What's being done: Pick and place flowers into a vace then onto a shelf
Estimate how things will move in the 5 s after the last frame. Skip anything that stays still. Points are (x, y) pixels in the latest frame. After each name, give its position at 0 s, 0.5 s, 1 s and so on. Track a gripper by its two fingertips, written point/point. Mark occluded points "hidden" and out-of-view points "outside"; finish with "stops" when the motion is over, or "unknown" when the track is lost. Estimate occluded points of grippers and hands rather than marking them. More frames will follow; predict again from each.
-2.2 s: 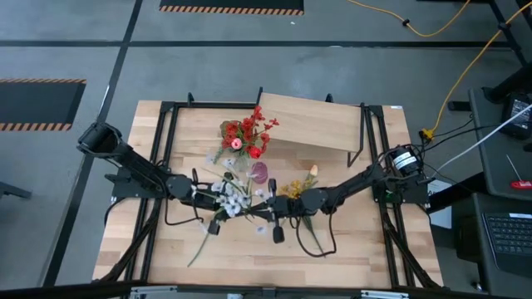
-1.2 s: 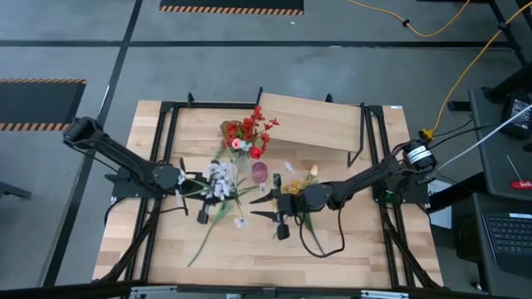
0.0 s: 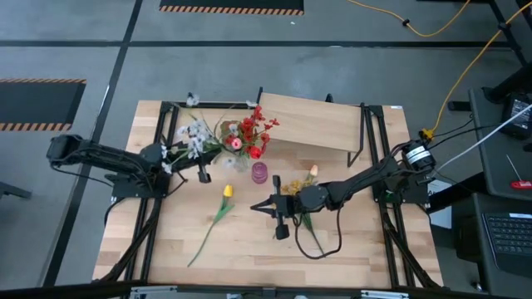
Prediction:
white flower bunch: (202, 143) (209, 141) (216, 138) (217, 138) (218, 137) (219, 138) (221, 141) (222, 144) stops
robot's left gripper: (225, 146)/(225, 146) (231, 143)/(231, 143) (234, 144)/(235, 148) (233, 144)/(235, 150) (234, 147)/(234, 147) (234, 148)/(234, 149) (234, 151)/(234, 151) (233, 148)/(234, 154) (228, 144)/(231, 154) (220, 144)/(224, 154) (220, 159)/(221, 168)

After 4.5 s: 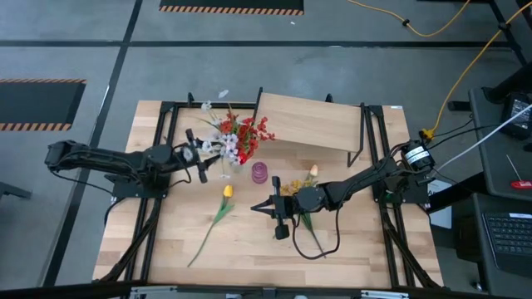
robot's left gripper: (220, 144)/(224, 154) (220, 159)/(221, 168) (221, 186)/(221, 186) (229, 201)/(229, 201) (238, 218)/(238, 218) (244, 224)/(244, 224) (247, 216)/(247, 216) stops
robot's right gripper: (252, 209)/(252, 208) (252, 206)/(252, 206) (256, 208)/(256, 207) (260, 216)/(260, 216) (277, 235)/(277, 235) (303, 228)/(303, 228) (308, 225)/(309, 223) (306, 228)/(309, 223) (309, 229)/(312, 223) (309, 229)/(312, 224) (304, 226)/(307, 222)

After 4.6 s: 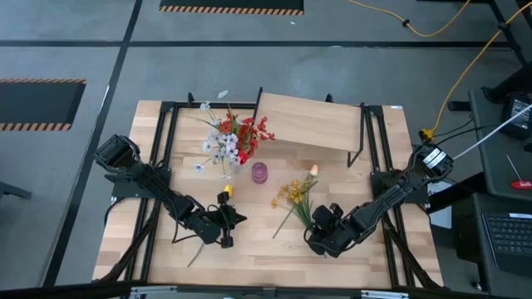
yellow flower bunch: (299, 204) (293, 205) (287, 206) (281, 207) (273, 209) (265, 210) (257, 211) (250, 210) (246, 205) stops
robot's left gripper: (246, 218)/(246, 218) (246, 218)/(246, 218) (246, 220)/(246, 220) (243, 225)/(243, 225) (244, 223)/(244, 223) (253, 222)/(253, 222) (261, 214)/(261, 220) (265, 214)/(264, 223) (267, 213)/(266, 217) stops
robot's right gripper: (309, 229)/(312, 225) (303, 225)/(306, 221) (303, 226)/(303, 226) (304, 220)/(304, 220) (297, 218)/(297, 218) (293, 217)/(293, 217) (268, 217)/(268, 217) (261, 216)/(261, 216) (260, 210)/(260, 210) stops

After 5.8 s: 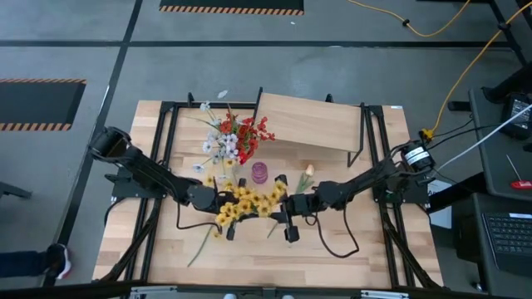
yellow flower bunch: (246, 201) (252, 196) (260, 195) (265, 199) (267, 194) (262, 167) (256, 151) (252, 151) (252, 154) (257, 156) (256, 158)
robot's left gripper: (265, 214)/(265, 215) (263, 213)/(263, 213) (258, 211)/(258, 212) (257, 212)/(256, 214) (247, 213)/(246, 219) (234, 209)/(234, 209) stops
robot's right gripper: (258, 215)/(257, 209) (257, 217)/(255, 207) (256, 217)/(255, 208) (256, 213)/(255, 212) (261, 206)/(261, 206) (257, 176)/(257, 176) (256, 162)/(256, 162) (254, 161)/(254, 161) (255, 164)/(256, 163) (257, 167)/(259, 161) (260, 168)/(262, 160)

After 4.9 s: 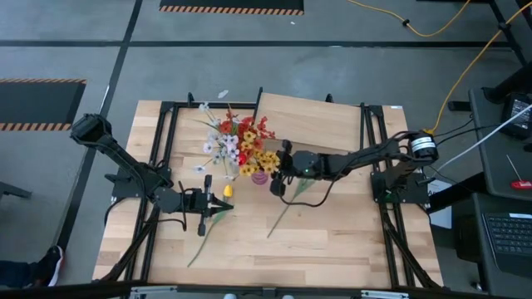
yellow tulip: (217, 218) (217, 218) (217, 218) (217, 218) (217, 218) (217, 218) (217, 218) (217, 219) (220, 223) (234, 219) (265, 228)
robot's left gripper: (234, 207)/(233, 208) (233, 208)/(233, 209) (231, 208)/(231, 208) (222, 205)/(222, 205) (214, 222)/(214, 222) (216, 223)/(217, 225) (212, 220)/(217, 225) (209, 223)/(214, 228) (213, 228)/(213, 228) (228, 224)/(228, 224) (257, 229)/(257, 229)
robot's right gripper: (258, 167)/(260, 160) (270, 171)/(272, 163) (283, 178)/(284, 172) (285, 182)/(285, 181) (284, 190)/(284, 190) (286, 194)/(286, 194) (288, 203)/(287, 202) stops

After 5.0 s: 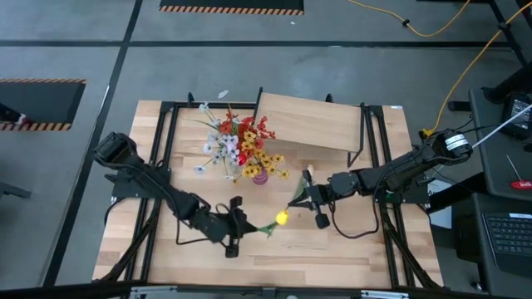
yellow tulip: (265, 228) (267, 217) (269, 207) (271, 199) (273, 197) (273, 196) (275, 194) (278, 192) (279, 189) (275, 184) (271, 178)
robot's left gripper: (257, 229)/(257, 229) (265, 215)/(265, 215) (269, 205)/(269, 205) (272, 202)/(272, 202) (272, 200)/(272, 200) (272, 195)/(272, 195) (273, 195)/(273, 195) (268, 200)/(268, 204) (251, 212)/(251, 215) (250, 210)/(250, 210) (250, 210)/(250, 210)
robot's right gripper: (288, 206)/(288, 205) (291, 215)/(290, 214) (290, 215)/(288, 207) (283, 203)/(281, 193) (273, 203)/(271, 193) (270, 204)/(268, 194) (269, 201)/(268, 198) (271, 199)/(271, 199) (269, 191)/(269, 191) (265, 180)/(265, 179) (264, 169)/(264, 169)

